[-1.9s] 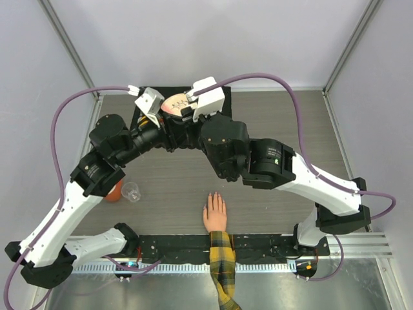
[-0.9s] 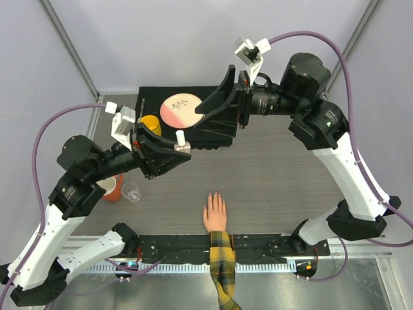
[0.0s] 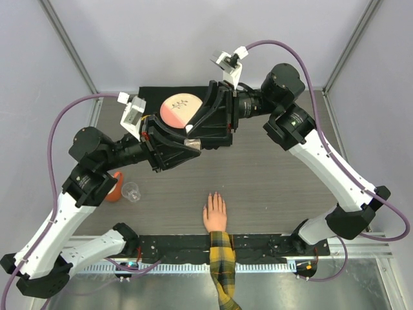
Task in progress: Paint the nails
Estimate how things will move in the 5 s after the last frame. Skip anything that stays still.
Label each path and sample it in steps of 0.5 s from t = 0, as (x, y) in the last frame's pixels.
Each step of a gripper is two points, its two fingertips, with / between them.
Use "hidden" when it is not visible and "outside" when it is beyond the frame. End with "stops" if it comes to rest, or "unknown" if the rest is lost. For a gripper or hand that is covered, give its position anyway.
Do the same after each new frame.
nail polish bottle with white cap: (192, 139) (193, 132) hidden (176, 125) (183, 142) (191, 149) (192, 138) hidden (186, 134) (188, 145) (190, 150)
robot's left gripper: (199, 145)/(199, 150) (198, 138)/(200, 142) (195, 117)/(199, 121) (185, 126)/(189, 130) (188, 150)/(190, 155) (200, 155)/(200, 161) (199, 150)/(200, 155) (192, 121)/(196, 125) (189, 135)/(193, 139) (195, 153)/(196, 158) (197, 158)/(197, 163)
robot's right gripper: (188, 134)/(184, 129) (187, 129)/(186, 126) (183, 110)/(188, 107) (169, 137)/(196, 119) (190, 124)/(198, 102) (190, 147)/(186, 135) (186, 142)/(185, 139) (182, 112)/(187, 110) (177, 127)/(195, 115) (194, 134)/(198, 117) (187, 146)/(184, 138)

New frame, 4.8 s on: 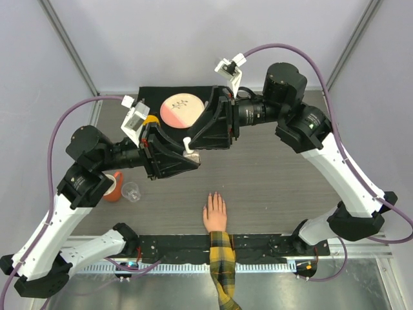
nail polish bottle with white cap: (190, 152) (190, 148) (187, 125) hidden (192, 140) (193, 145) (189, 129) (185, 117) (186, 127) (193, 141) (192, 136)
robot's left gripper: (197, 157)/(197, 163) (197, 153)/(197, 159) (193, 130)/(197, 134) (193, 128)/(197, 131) (197, 146)/(199, 151) (201, 153)/(201, 158) (197, 134)/(200, 138) (196, 121)/(200, 125) (189, 134)/(192, 139) (198, 147)/(199, 152) (198, 143)/(200, 148)
robot's right gripper: (189, 144)/(188, 133) (186, 143)/(185, 141) (186, 123)/(188, 122) (189, 124)/(209, 112) (197, 129)/(206, 113) (191, 141)/(189, 135) (189, 125)/(190, 124) (193, 114)/(198, 112) (195, 121)/(210, 108) (191, 140)/(191, 130) (190, 132)/(190, 131)

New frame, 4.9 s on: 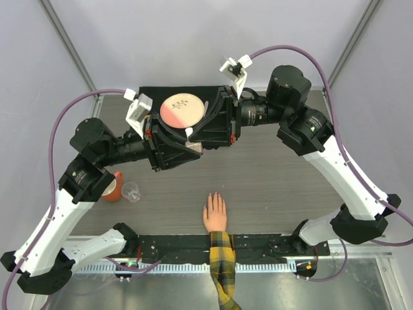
nail polish bottle with white cap: (192, 143) (192, 124) hidden (195, 141) (197, 136) (196, 126) hidden (187, 147) (193, 149) (194, 149) (201, 147)
robot's left gripper: (199, 148)/(200, 153) (194, 123)/(198, 126) (194, 132)/(197, 135) (198, 148)/(200, 152) (201, 147)/(203, 151) (201, 130)/(204, 133) (200, 133)/(203, 137) (192, 151)/(194, 156) (197, 156)/(198, 161) (198, 154)/(199, 160) (198, 152)/(200, 159)
robot's right gripper: (189, 136)/(189, 135) (190, 115)/(192, 114) (186, 124)/(201, 116) (191, 129)/(195, 120) (189, 134)/(190, 131) (191, 117)/(194, 115) (192, 124)/(203, 119) (200, 129)/(208, 111) (185, 142)/(188, 131) (191, 142)/(193, 134) (191, 138)/(192, 137)

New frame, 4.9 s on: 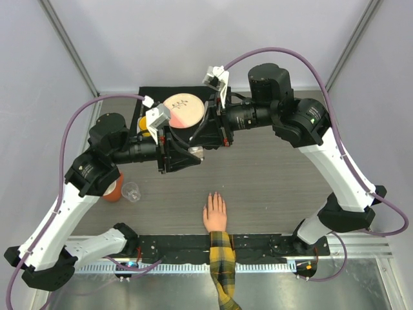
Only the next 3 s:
nail polish bottle with white cap: (196, 149) (231, 141) (259, 169) (259, 174) (259, 175) hidden (259, 175)
robot's left gripper: (199, 155)/(201, 160) (164, 127)/(184, 144) (146, 129)/(170, 137) (145, 134)/(168, 139) (148, 136)/(170, 140) (144, 137)/(165, 141) (147, 131)/(169, 133)
robot's right gripper: (191, 140)/(191, 140) (230, 129)/(232, 129) (262, 162)/(264, 162) (261, 166)/(263, 166) (261, 166)/(263, 167) (257, 168)/(265, 169) (257, 149)/(278, 153)

